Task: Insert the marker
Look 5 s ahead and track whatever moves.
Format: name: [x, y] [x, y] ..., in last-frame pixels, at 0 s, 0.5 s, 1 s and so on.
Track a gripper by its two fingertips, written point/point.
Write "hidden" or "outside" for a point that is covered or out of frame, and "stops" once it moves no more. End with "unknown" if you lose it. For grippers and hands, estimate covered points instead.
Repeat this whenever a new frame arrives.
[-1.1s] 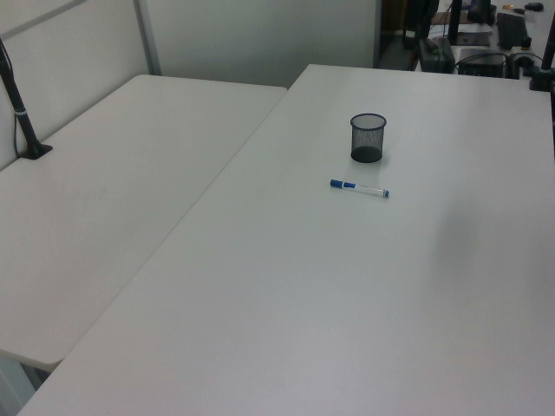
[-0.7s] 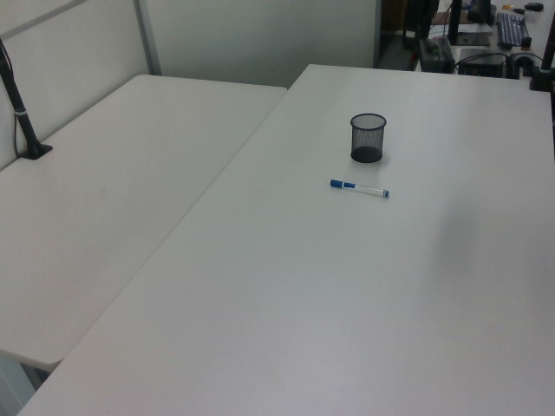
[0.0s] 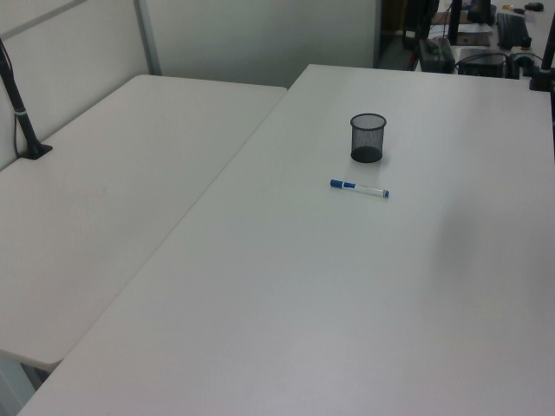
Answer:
blue and white marker: [359, 188] [359, 188] [359, 188] [359, 188] [359, 188] [359, 188] [357, 181] [355, 159] [366, 91] [367, 98] [365, 112]
gripper: [422, 38]/[409, 49] [419, 45]/[412, 58] [402, 68]/[396, 84] [369, 120]/[361, 138] [358, 150]/[350, 166] [349, 170]/[341, 183] [342, 184]/[339, 189] [336, 158]/[334, 162] [349, 82]/[346, 84] [355, 85]/[352, 88] [351, 89]/[348, 92]

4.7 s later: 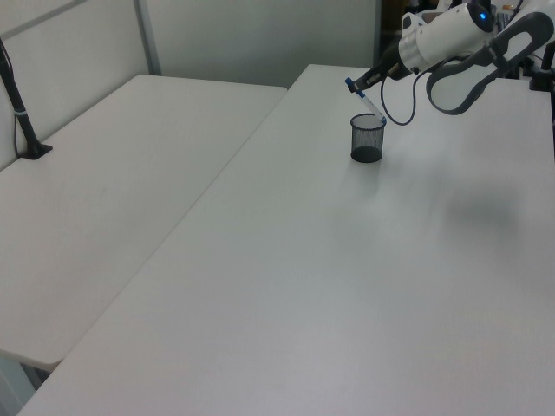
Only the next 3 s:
blue and white marker: [366, 101] [364, 120] [364, 132] stops
gripper: [353, 87]/[350, 90] [349, 93]/[345, 96] [351, 84]/[339, 91] [368, 59]/[352, 68] [416, 43]/[398, 56] [433, 38]/[421, 50] [435, 40]/[428, 54]

